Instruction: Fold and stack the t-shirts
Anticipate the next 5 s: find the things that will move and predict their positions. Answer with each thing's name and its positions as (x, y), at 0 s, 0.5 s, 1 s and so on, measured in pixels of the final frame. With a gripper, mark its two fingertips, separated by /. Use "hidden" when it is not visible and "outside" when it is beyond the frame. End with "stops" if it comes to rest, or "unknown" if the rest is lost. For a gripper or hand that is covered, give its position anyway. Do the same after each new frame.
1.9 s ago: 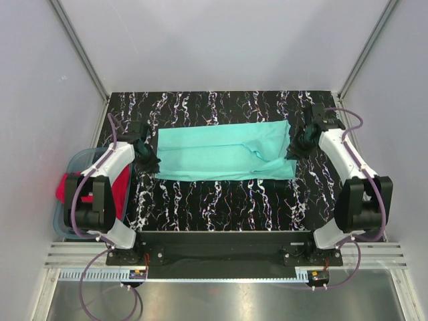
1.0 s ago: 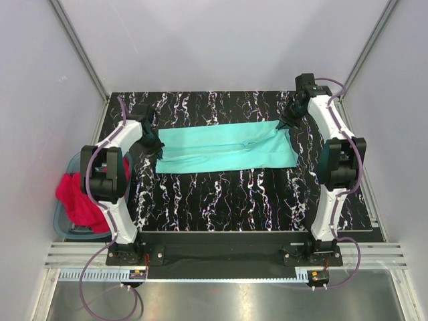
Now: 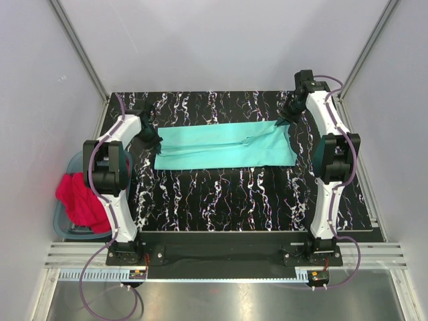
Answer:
robot's left gripper: (159, 153)/(159, 153) (160, 149)/(160, 149) (154, 150)/(162, 146) (158, 139)/(166, 135) (180, 150)/(181, 149) (169, 148)/(171, 147) (171, 153)/(173, 150) (170, 162)/(173, 159) (176, 170)/(180, 167) (181, 181)/(187, 177) (178, 168)/(190, 162)
robot's right gripper: (277, 125)/(277, 125) (277, 127)/(277, 127) (275, 127)/(276, 127) (277, 122)/(288, 127) (273, 141)/(274, 142) (274, 138)/(276, 141) (235, 139)/(235, 139) (239, 140)/(240, 140) (252, 138)/(253, 140) (253, 142)/(255, 145) (263, 135)/(274, 143)

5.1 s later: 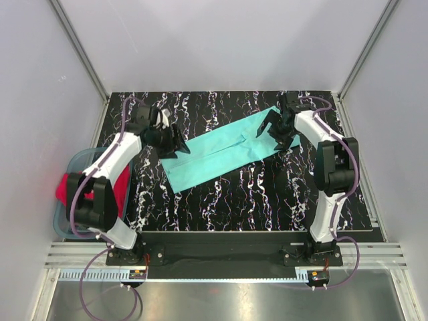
turquoise t-shirt: (229, 149) (229, 149) (228, 147) (227, 146) (231, 154) (241, 169) (240, 168) (236, 160) stops
robot's left gripper: (178, 157)/(190, 152) (180, 159)/(191, 155) (183, 162)/(199, 160) (186, 156)/(204, 159) (194, 180)/(211, 178) (240, 184)/(256, 177) (192, 157)/(206, 146) (184, 173)/(199, 163) (192, 197)/(206, 190) (200, 212)/(214, 208) (203, 211)/(214, 207)
robot's right gripper: (259, 137)/(275, 148) (252, 135)/(269, 145) (243, 128)/(261, 133) (256, 106)/(278, 110) (280, 138)/(302, 145) (256, 129)/(277, 133) (239, 134)/(255, 135) (224, 127)/(241, 125) (238, 140)/(256, 140) (256, 207)/(271, 213) (255, 208)/(267, 213)

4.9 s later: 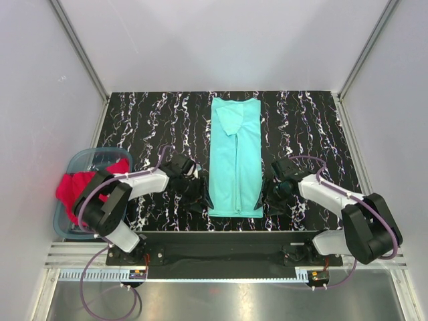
turquoise t-shirt: (235, 159) (235, 159) (235, 159) (236, 161) (236, 164) (237, 146) (237, 134) (238, 130) (239, 127) (238, 133) (236, 158)
robot's left gripper: (203, 211)/(213, 207) (204, 212)/(214, 208) (209, 212)/(215, 210) (212, 213)/(212, 213) (209, 217)/(209, 217) (219, 176)/(219, 176) (217, 138)/(217, 138) (219, 136)/(219, 136) (220, 130)/(220, 130) (216, 156)/(216, 156) (208, 210)/(208, 210)
robot's right gripper: (255, 208)/(267, 214) (255, 209)/(266, 214) (256, 210)/(263, 214) (259, 215)/(259, 215) (261, 219)/(261, 219) (262, 180)/(262, 180) (261, 139)/(261, 139) (261, 135)/(261, 135) (261, 129)/(261, 129) (263, 156)/(263, 156) (262, 204)/(262, 204)

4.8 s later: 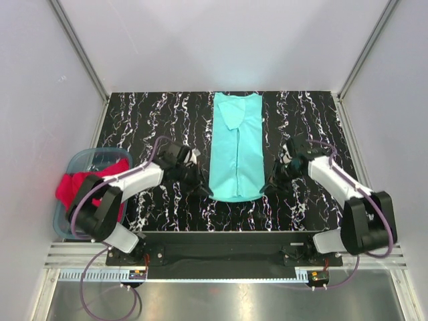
turquoise t-shirt: (237, 149) (233, 176) (235, 163) (236, 157) (236, 153) (235, 152) (235, 152) (235, 152) (238, 156) (241, 161) (241, 161)
robot's left gripper: (213, 193)/(213, 193) (205, 228)/(205, 228) (213, 198)/(213, 198) (219, 159)/(219, 159) (215, 149)/(215, 149) (213, 155)/(216, 152) (200, 149)/(210, 144) (215, 176)/(220, 175) (210, 188)/(215, 186) (209, 159)/(219, 157) (210, 153)/(221, 153)
robot's right gripper: (261, 192)/(261, 192) (264, 225)/(264, 225) (261, 194)/(261, 194) (261, 158)/(261, 158) (258, 148)/(258, 148) (257, 150)/(257, 151) (260, 144)/(270, 150) (250, 173)/(250, 173) (257, 194)/(257, 194) (256, 169)/(267, 175) (262, 158)/(270, 160)

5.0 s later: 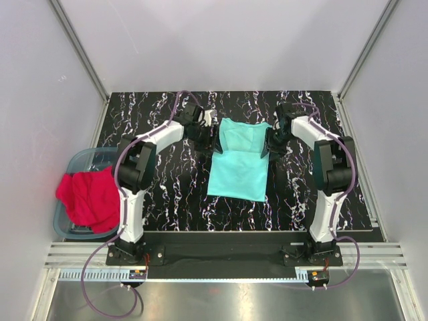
turquoise t-shirt: (241, 161) (241, 161) (239, 162) (242, 166) (243, 167) (243, 167) (244, 169) (245, 170) (241, 164) stops
robot's left gripper: (211, 152)/(222, 152) (215, 151)/(221, 150) (218, 151)/(220, 151) (219, 149)/(222, 148) (223, 151)/(231, 150) (224, 151)/(230, 150) (222, 152)/(229, 151) (217, 158)/(224, 158) (219, 191)/(225, 191) (215, 191)/(223, 190) (213, 200)/(217, 199)
robot's right gripper: (262, 157)/(270, 159) (262, 156)/(268, 157) (266, 156)/(266, 156) (270, 163)/(270, 163) (269, 167)/(275, 169) (270, 168)/(271, 168) (273, 174)/(273, 174) (276, 176)/(277, 176) (268, 160)/(269, 160) (256, 169)/(264, 170) (228, 199)/(228, 199)

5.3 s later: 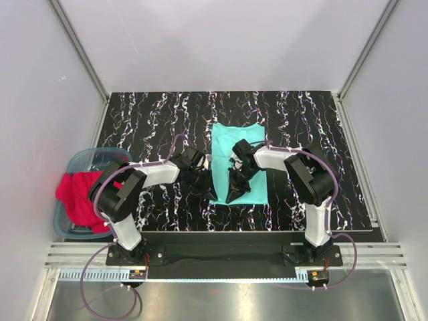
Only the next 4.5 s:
turquoise t-shirt: (239, 165) (241, 167) (237, 170) (232, 175) (231, 175) (231, 174) (232, 174) (232, 174) (228, 175) (225, 177)
robot's left gripper: (215, 199)/(217, 199) (216, 201)/(217, 200) (214, 201)/(215, 201) (199, 205)/(208, 203) (191, 214)/(203, 207) (196, 211)/(205, 205) (199, 210)/(205, 206) (197, 211)/(206, 204) (204, 209)/(204, 208) (195, 206)/(195, 206)
robot's right gripper: (228, 202)/(228, 202) (245, 206)/(245, 206) (263, 206)/(263, 206) (261, 209)/(271, 215) (254, 211)/(263, 220) (250, 211)/(259, 219) (250, 210)/(257, 217) (253, 209)/(260, 215) (254, 211)/(256, 212) (252, 209)/(252, 209)

